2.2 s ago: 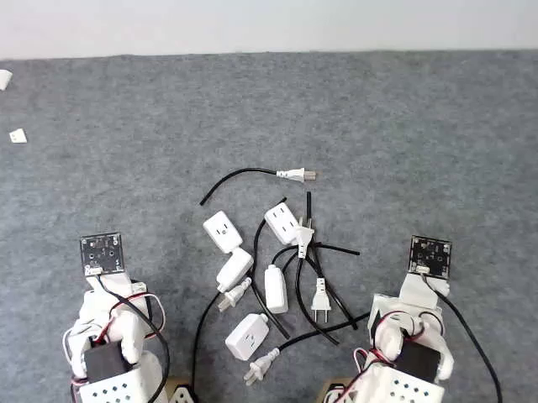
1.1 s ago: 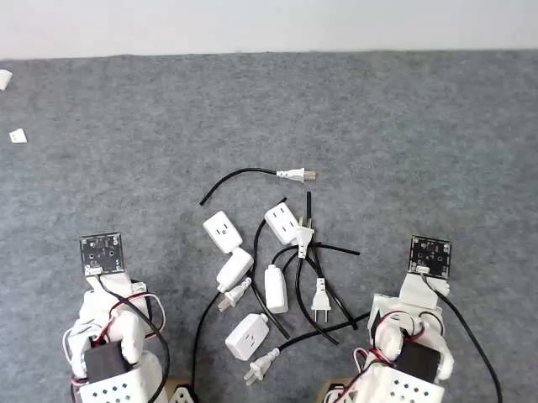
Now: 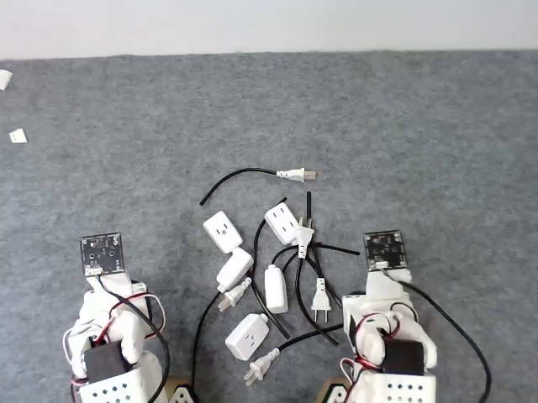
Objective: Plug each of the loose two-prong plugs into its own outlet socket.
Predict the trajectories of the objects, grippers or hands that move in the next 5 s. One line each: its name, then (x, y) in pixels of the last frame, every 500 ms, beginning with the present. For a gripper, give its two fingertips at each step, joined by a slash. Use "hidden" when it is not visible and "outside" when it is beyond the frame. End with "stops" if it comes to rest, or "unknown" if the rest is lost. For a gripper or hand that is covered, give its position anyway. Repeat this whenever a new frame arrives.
white outlet socket with black cord: (221, 294) (221, 294) (221, 294) (221, 294) (221, 294) (221, 294) (219, 292) (217, 290) (207, 290) (168, 297) (137, 303)
left gripper: (120, 290)/(130, 289) (125, 285)/(135, 285) (137, 265)/(159, 264) (149, 244)/(182, 243) (204, 256)/(238, 265) (223, 264)/(253, 275) (220, 261)/(247, 272) (214, 256)/(239, 266) (199, 255)/(222, 263) (148, 266)/(170, 265) (108, 275)/(129, 268)
right gripper: (367, 298)/(377, 297) (377, 292)/(387, 292) (382, 293)/(392, 293) (388, 294)/(398, 294) (389, 295)/(399, 295) (389, 295)/(399, 295) (389, 295)/(399, 295) (389, 295)/(399, 295) (383, 296)/(392, 292) (351, 305)/(357, 279) (317, 314)/(322, 275)

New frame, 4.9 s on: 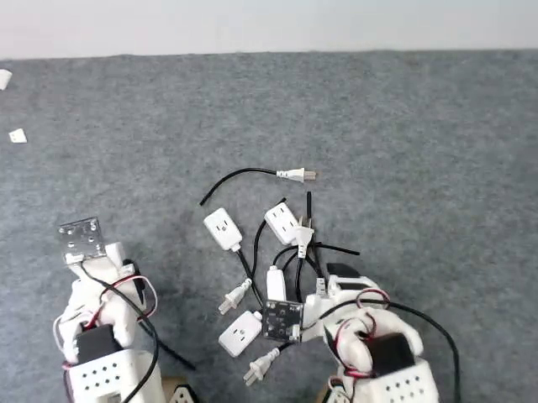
white outlet socket with black cord: (288, 275) (288, 275) (288, 275) (288, 275) (288, 275) (288, 275) (287, 273) (282, 265) stops
white two-prong plug with black cord: (306, 271) (306, 271) (304, 271) (300, 270) (291, 267) (291, 269) (301, 259) (340, 207) (341, 212) (343, 216) (343, 216)
white two-prong plug with black cord: (316, 267) (316, 267) (316, 267) (317, 266) (319, 261) (320, 259) (320, 257) (320, 252) hidden hidden (320, 252)
white two-prong plug with black cord: (293, 345) (293, 345) (293, 344) (293, 341) (293, 340) (293, 338) (291, 333) hidden hidden (350, 238) (350, 238)
right gripper: (325, 312)/(330, 268) (294, 313)/(294, 277) (288, 320)/(285, 287) (295, 332)/(292, 304) (296, 328)/(295, 302) (299, 323)/(297, 306) (310, 300)/(311, 290) (348, 235)/(359, 227) (320, 236)/(337, 219) (293, 236)/(314, 212) (265, 293)/(269, 248)

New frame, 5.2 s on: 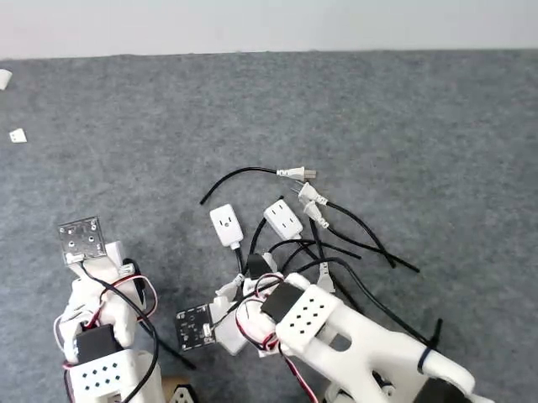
white outlet socket with black cord: (137, 303) (137, 303) (137, 303) (137, 303) (137, 303) (137, 303) (137, 303) (137, 303) (145, 303) (173, 304) (206, 309)
white outlet socket with black cord: (235, 249) (235, 249) (236, 248) (232, 224) (232, 226) (232, 228) (232, 227) (234, 216) (235, 210) stops
white outlet socket with black cord: (282, 265) (282, 265) (282, 264) (286, 276) (285, 280) (285, 284) (285, 287) stops
white outlet socket with black cord: (257, 311) (257, 311) (254, 297) (243, 290) (241, 286) (240, 281) (237, 274) (226, 257) (220, 248) stops
white two-prong plug with black cord: (246, 262) (246, 262) (248, 263) (235, 238) (235, 239) (235, 239) (234, 236) (227, 218) (223, 207) stops
left gripper: (108, 275)/(129, 268) (108, 275)/(129, 268) (108, 275)/(129, 268) (108, 275)/(129, 268) (108, 275)/(129, 268) (108, 275)/(129, 268) (108, 275)/(129, 268) (108, 275)/(129, 268) (118, 273)/(139, 267) (152, 267)/(174, 266) (196, 269)/(218, 273)
right gripper: (253, 317)/(250, 263) (246, 342)/(231, 289) (243, 293)/(240, 274) (289, 233)/(300, 210) (269, 251)/(278, 230) (249, 269)/(256, 250) (235, 275)/(241, 258) (247, 233)/(258, 219) (284, 228)/(298, 217) (332, 260)/(347, 252) (335, 264)/(351, 257)

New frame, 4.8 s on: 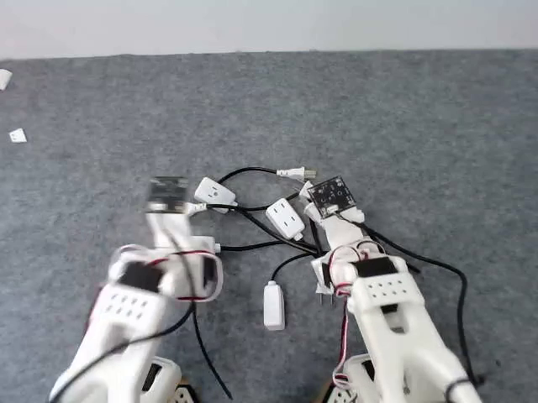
white outlet socket with black cord: (196, 305) (214, 311) (223, 313) (224, 321) (220, 321) (217, 314) (214, 313) (228, 316) (232, 315) stops
left gripper: (180, 264)/(203, 265) (205, 272)/(227, 277) (203, 272)/(227, 275) (207, 276)/(233, 281) (210, 276)/(237, 283) (207, 271)/(233, 277) (205, 270)/(229, 275) (220, 276)/(243, 283) (220, 276)/(245, 283) (212, 269)/(238, 276) (194, 250)/(217, 255)
right gripper: (335, 260)/(351, 254) (335, 265)/(351, 259) (335, 265)/(351, 259) (333, 265)/(350, 259) (332, 265)/(349, 259) (332, 265)/(349, 259) (332, 265)/(349, 259) (332, 265)/(349, 259) (328, 262)/(345, 255) (323, 260)/(339, 252) (318, 266)/(334, 258)

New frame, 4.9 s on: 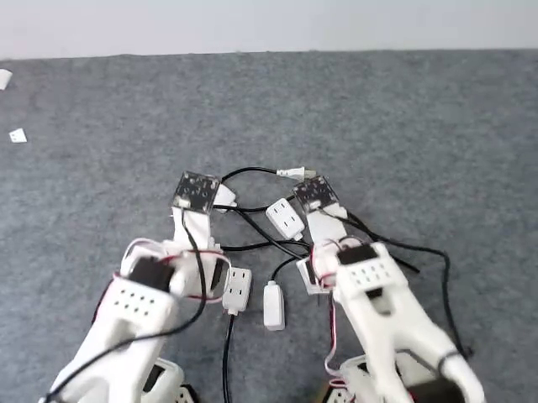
white two-prong plug with black cord: (318, 253) (318, 253) hidden hidden (294, 277) (289, 308) (288, 315) (288, 315) (288, 315) (288, 315) (295, 315)
left gripper: (194, 250)/(218, 255) (192, 249)/(215, 254) (191, 245)/(213, 249) (190, 241)/(212, 244) (189, 237)/(209, 240) (186, 234)/(205, 237) stops
right gripper: (319, 265)/(335, 258) (317, 267)/(330, 260) (316, 253)/(327, 246) (314, 239)/(325, 232) (307, 237)/(320, 229) (307, 242)/(320, 233) (299, 264)/(314, 256) (294, 276)/(310, 269) (293, 278)/(309, 271) (289, 281)/(305, 275) (291, 282)/(300, 279)

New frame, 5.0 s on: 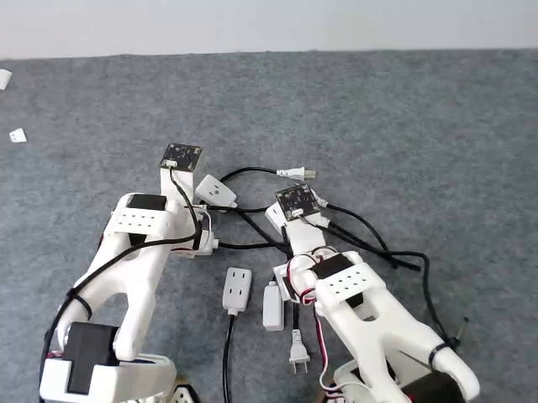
white two-prong plug with black cord: (295, 315) (332, 281) (414, 264) (438, 264) (461, 265) (462, 264) (456, 267) stops
right gripper: (291, 282)/(300, 279) (330, 244)/(339, 242) (419, 227)/(428, 228) (446, 227)/(455, 230) (474, 228)/(483, 233) (462, 256)/(471, 261) (459, 260)/(467, 265) (456, 263)/(467, 268) (453, 265)/(467, 271) (452, 264)/(467, 270) (449, 262)/(466, 269)

